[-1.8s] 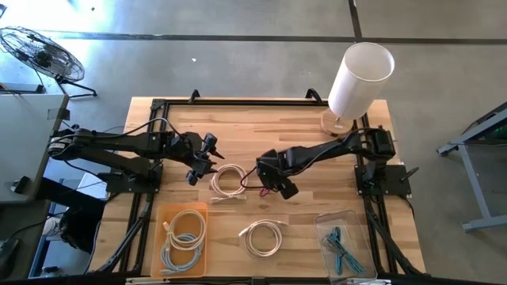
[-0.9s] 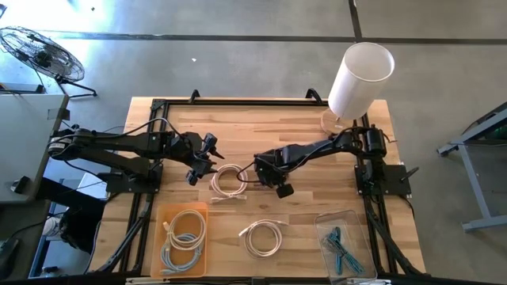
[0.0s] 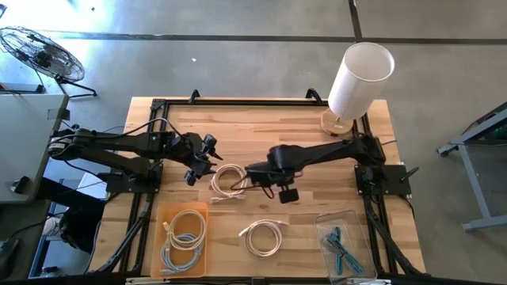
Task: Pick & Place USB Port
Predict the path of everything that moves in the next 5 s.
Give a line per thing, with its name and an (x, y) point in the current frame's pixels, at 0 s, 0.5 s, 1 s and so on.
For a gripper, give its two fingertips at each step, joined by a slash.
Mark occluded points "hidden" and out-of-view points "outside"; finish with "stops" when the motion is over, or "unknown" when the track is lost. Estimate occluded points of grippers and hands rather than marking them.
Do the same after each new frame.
red and purple cable bundle: (283, 171) (300, 204) (330, 231) (346, 242) (342, 244) (341, 239) stops
robot's left gripper: (223, 160)/(216, 172) (223, 161)/(216, 173) (226, 160)/(220, 172) (226, 160)/(220, 172) (225, 163)/(218, 175) (225, 163)/(218, 175) (220, 158)/(216, 171) (219, 154)/(216, 166) (228, 161)/(224, 172) (234, 160)/(230, 172) (234, 162)/(231, 173)
robot's right gripper: (282, 177)/(282, 177) (288, 206)/(288, 205) (328, 234)/(328, 234) (343, 245)/(344, 244) (343, 249)/(350, 244) (325, 225)/(332, 215) (299, 202)/(302, 189) (293, 185)/(296, 173) (293, 180)/(295, 168) stops

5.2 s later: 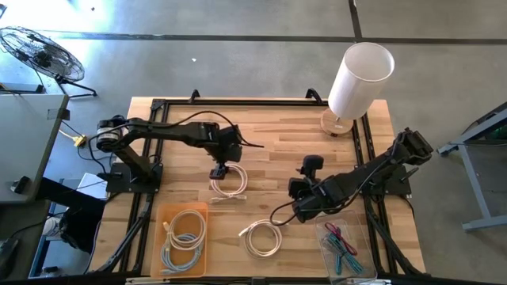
pinkish white coiled cable: (229, 182) (229, 182) (226, 182) (225, 184) (222, 187) (210, 205) (195, 235) (181, 243) (179, 244) (180, 242) (181, 239)
robot's left gripper: (234, 161)/(231, 172) (228, 165)/(225, 176) (226, 170)/(225, 174) (228, 171)/(228, 173) (229, 169)/(229, 170) (226, 186)/(225, 188) (204, 214)/(204, 216) (190, 223)/(189, 225) (186, 222)/(185, 226) (187, 215)/(185, 227) (200, 203)/(196, 218)
robot's right gripper: (295, 180)/(297, 169) (291, 184)/(292, 174) (291, 188)/(292, 177) (292, 191)/(293, 180) (293, 193)/(293, 182) (293, 192)/(294, 181) (292, 193)/(293, 182) (291, 199)/(291, 188) (291, 212)/(290, 201) (290, 224)/(289, 212) (286, 234)/(284, 222)

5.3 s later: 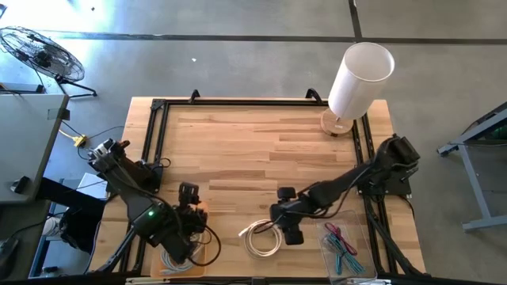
white coiled cable: (263, 237) (263, 237) (259, 245) (263, 241) (260, 231) (257, 225) (255, 222) (250, 221) (252, 225) (259, 230) (262, 232)
robot's left gripper: (201, 201)/(197, 217) (200, 203)/(197, 218) (200, 203)/(197, 218) (197, 205)/(194, 219) (203, 208)/(204, 223) (196, 212)/(201, 228) (195, 212)/(201, 228) (197, 210)/(203, 225) (217, 225)/(216, 239) (240, 229)/(236, 246) (253, 238)/(246, 255)
robot's right gripper: (279, 229)/(277, 218) (271, 231)/(269, 220) (266, 234)/(263, 225) (259, 231)/(258, 229) (253, 227)/(252, 226) (253, 218)/(253, 217) (254, 214)/(254, 213) (250, 215)/(250, 215) (247, 217)/(247, 217) (262, 230)/(262, 229) (262, 229)/(262, 229)

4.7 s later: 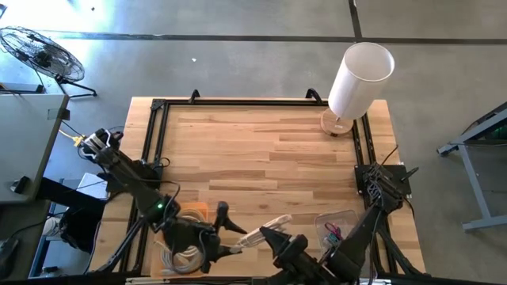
white coiled cable: (262, 232) (262, 233) (260, 235) (260, 233) (260, 231) (230, 213) (214, 214) (203, 217) (192, 219) (181, 222) (178, 219)
robot's left gripper: (247, 235)/(242, 252) (253, 241)/(245, 257) (250, 253)/(249, 254) (250, 254)/(249, 256) (250, 253)/(249, 255) (232, 229)/(232, 230) (206, 231)/(205, 232) (194, 232)/(193, 233) (175, 230)/(174, 232) (166, 235)/(165, 236) (165, 230)/(163, 234)
robot's right gripper: (262, 229)/(262, 229) (262, 229)/(262, 228) (260, 228)/(260, 228) (260, 224)/(261, 222) (260, 224)/(262, 220) (286, 212)/(297, 199) (298, 223)/(306, 204) (297, 216)/(303, 197) (290, 211)/(296, 194) (286, 202)/(291, 186) (286, 204)/(291, 188)

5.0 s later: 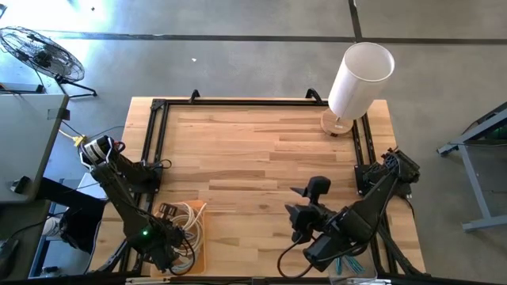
robot's left gripper: (165, 230)/(163, 234) (167, 227)/(162, 239) (174, 219)/(167, 238) (209, 199)/(209, 217) (230, 204)/(228, 210) (258, 205)/(257, 205) (273, 169)/(273, 169) (273, 138)/(273, 138) (277, 148)/(277, 148) (275, 163)/(275, 163) (274, 165)/(274, 165)
robot's right gripper: (286, 204)/(291, 188) (287, 205)/(292, 189) (288, 207)/(292, 191) (294, 213)/(294, 203) (294, 204)/(295, 199) (301, 202)/(302, 202) (333, 179)/(333, 179) (352, 148)/(352, 148) (344, 155)/(344, 155) (335, 179)/(335, 179) (340, 205)/(340, 205)

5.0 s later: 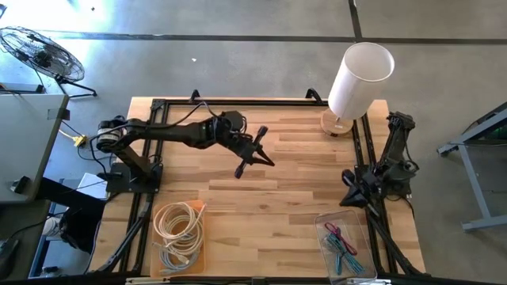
robot's left gripper: (274, 165)/(274, 165) (274, 168)/(274, 168) (274, 171)/(274, 171) (257, 168)/(257, 168) (227, 175)/(227, 175) (206, 183)/(206, 183) (199, 190)/(199, 190) (190, 190)/(190, 190) (201, 161)/(201, 161) stops
robot's right gripper: (340, 205)/(340, 205) (337, 207)/(337, 207) (321, 190)/(321, 190) (315, 174)/(315, 174) (314, 164)/(314, 164) stops

